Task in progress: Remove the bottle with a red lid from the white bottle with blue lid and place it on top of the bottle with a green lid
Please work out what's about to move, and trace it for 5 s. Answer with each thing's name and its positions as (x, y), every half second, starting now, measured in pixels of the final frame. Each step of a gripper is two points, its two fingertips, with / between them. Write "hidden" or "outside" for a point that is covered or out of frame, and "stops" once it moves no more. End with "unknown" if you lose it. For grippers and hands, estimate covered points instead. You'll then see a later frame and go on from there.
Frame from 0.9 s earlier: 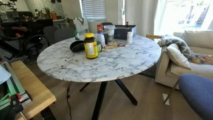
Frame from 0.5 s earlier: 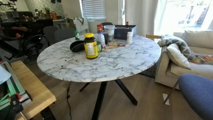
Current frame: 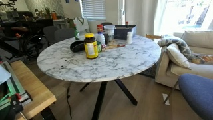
small bottle with red lid: (100, 28) (100, 28) (100, 28) (100, 28) (100, 28) (100, 28) (100, 26) (98, 18) (97, 19) (96, 33) (96, 36)
gripper: (77, 1)/(69, 3) (93, 4)/(85, 3) (103, 4)/(94, 4) (102, 20)/(95, 19) (100, 25)/(93, 25) (102, 26)/(95, 26) (102, 28)/(98, 28) (101, 22)/(97, 22) (100, 14)/(96, 14) (97, 33)/(94, 32) (97, 38)/(95, 36)

